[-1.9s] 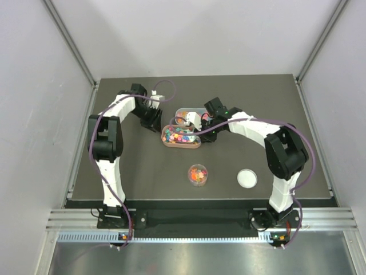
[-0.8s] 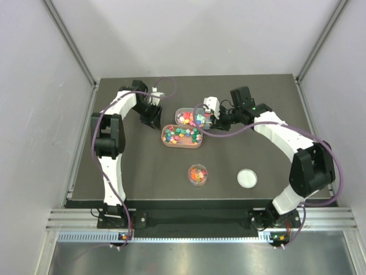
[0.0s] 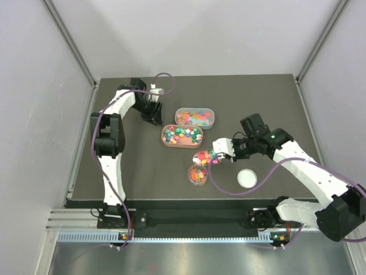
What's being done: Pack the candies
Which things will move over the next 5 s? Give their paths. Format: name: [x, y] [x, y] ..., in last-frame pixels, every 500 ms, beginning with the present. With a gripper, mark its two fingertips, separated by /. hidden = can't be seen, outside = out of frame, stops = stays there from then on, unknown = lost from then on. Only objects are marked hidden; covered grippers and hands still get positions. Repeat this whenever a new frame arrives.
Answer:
metal scoop: [212, 157] [213, 166] [213, 169] [213, 169] [211, 167] [209, 156] [208, 129] [205, 108] [203, 126] [206, 131] [205, 133]
pink oval candy tray: [182, 136] [182, 136] [182, 136] [182, 136] [182, 136] [182, 136] [182, 136] [182, 136] [185, 137] [193, 138] [194, 138]
robot's left gripper: [157, 125]/[162, 125] [157, 127]/[162, 128] [156, 127]/[161, 128] [155, 130]/[160, 131] [155, 128]/[160, 129] [152, 128]/[157, 129] [149, 125]/[155, 126] [148, 128]/[154, 129] [159, 134]/[164, 135] [168, 136]/[173, 137] [169, 140]/[174, 141]
robot's right gripper: [229, 155]/[228, 153] [232, 159]/[231, 158] [233, 160]/[233, 159] [233, 158]/[233, 157] [232, 156]/[231, 155] [232, 149]/[231, 147] [230, 129]/[230, 127] [229, 101]/[229, 100] [223, 117]/[222, 116] [225, 121]/[224, 119] [225, 125]/[224, 124]

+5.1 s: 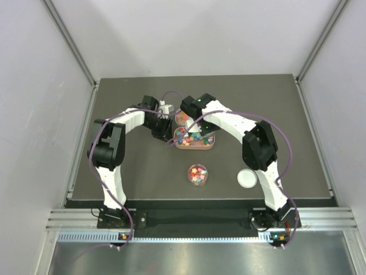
metal scoop: [205, 133] [203, 135] [198, 138] [197, 139] [196, 139] [196, 139] [198, 138] [204, 143] [215, 152] [217, 165] [215, 166]
robot's left gripper: [169, 141]/[174, 142] [170, 142]/[175, 143] [171, 143]/[176, 144] [170, 142]/[175, 143] [159, 131]/[165, 132] [155, 131]/[160, 132] [152, 134]/[157, 135] [151, 131]/[156, 132] [149, 129]/[154, 130] [151, 130]/[156, 131] [153, 130]/[158, 131]
robot's right gripper: [225, 126]/[224, 125] [223, 131]/[223, 129] [216, 134]/[216, 133] [220, 142]/[220, 141] [216, 140]/[216, 139] [215, 144]/[215, 142] [213, 141]/[214, 140] [217, 139]/[217, 137] [231, 153]/[231, 151] [234, 158]/[233, 156] [234, 154]/[233, 153]

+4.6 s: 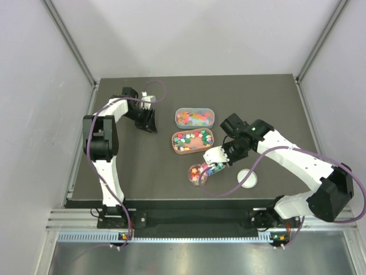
metal scoop: [216, 167] [215, 166] [214, 165] [214, 164] [214, 166] [211, 167] [218, 143] [252, 119] [274, 118] stops
robot's left gripper: [152, 131]/[157, 132] [153, 130]/[158, 131] [151, 128]/[156, 129] [151, 127]/[155, 127] [151, 126]/[156, 126] [152, 129]/[156, 130] [151, 130]/[156, 130] [135, 127]/[142, 128] [131, 124]/[139, 125] [132, 119]/[142, 120] [137, 125]/[146, 125]
robot's right gripper: [233, 156]/[233, 155] [234, 153]/[233, 152] [236, 149]/[236, 147] [234, 149]/[233, 148] [237, 151]/[236, 149] [232, 152]/[231, 151] [227, 145]/[226, 144] [276, 125]/[277, 124] [275, 131]/[277, 131] [271, 124]/[281, 117] [244, 183]/[242, 176]

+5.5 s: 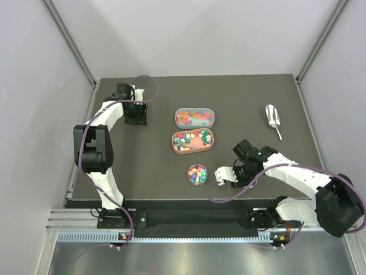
round metal lid: [247, 178] hidden hidden [205, 139] [198, 168] [194, 176] [196, 174] [198, 172] stops
robot's left gripper: [137, 124]/[146, 125] [137, 124]/[146, 125] [143, 120]/[151, 121] [147, 124]/[155, 126] [144, 129]/[152, 131] [142, 127]/[150, 129] [142, 126]/[150, 129] [142, 126]/[150, 128] [143, 125]/[150, 128] [139, 124]/[147, 127] [152, 138]/[156, 141]
robot's right gripper: [242, 185]/[240, 180] [244, 186]/[244, 185] [225, 138]/[224, 138] [210, 144]/[210, 144] [202, 168]/[201, 168] [198, 176]/[197, 176] [204, 170]/[204, 170] [211, 175]/[210, 175] [213, 177]/[211, 174] [222, 155]/[223, 145] [229, 113]/[231, 110]

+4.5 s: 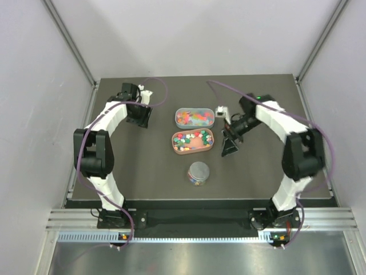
robot's left gripper: [138, 124]/[147, 127] [152, 138]/[156, 141] [174, 172]/[174, 172] [181, 179]/[181, 179] [180, 180]/[180, 180] [180, 179]/[180, 179] [181, 174]/[181, 174] [183, 180]/[183, 180] [182, 182]/[182, 182] [181, 183]/[181, 183] [184, 182]/[184, 182]
robot's right gripper: [222, 155]/[223, 145] [229, 113]/[231, 110] [219, 154]/[219, 154] [211, 163]/[211, 162] [204, 168]/[204, 167] [205, 167]/[205, 166] [217, 160]/[217, 159] [214, 175]/[214, 174] [207, 173]/[207, 173] [209, 178]/[209, 177] [206, 177]/[207, 176]

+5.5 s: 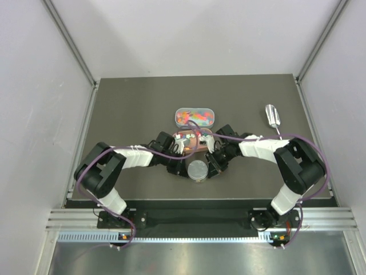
robot's left gripper: [189, 177]/[189, 177] [190, 173]/[190, 173] [181, 157]/[181, 157] [171, 144]/[171, 144] [171, 143]/[171, 143] [171, 142]/[171, 142] [171, 141]/[171, 141] [171, 141]/[172, 141] [161, 140]/[174, 144] [171, 162]/[182, 175] [176, 154]/[187, 168]
robot's right gripper: [208, 177]/[209, 176] [212, 171]/[213, 170] [219, 156]/[220, 155] [201, 161]/[201, 161] [199, 168]/[199, 168] [202, 166]/[202, 165] [205, 166]/[205, 165] [205, 164]/[205, 164] [213, 160]/[212, 144] [214, 155]/[204, 138] [216, 149]/[205, 132]

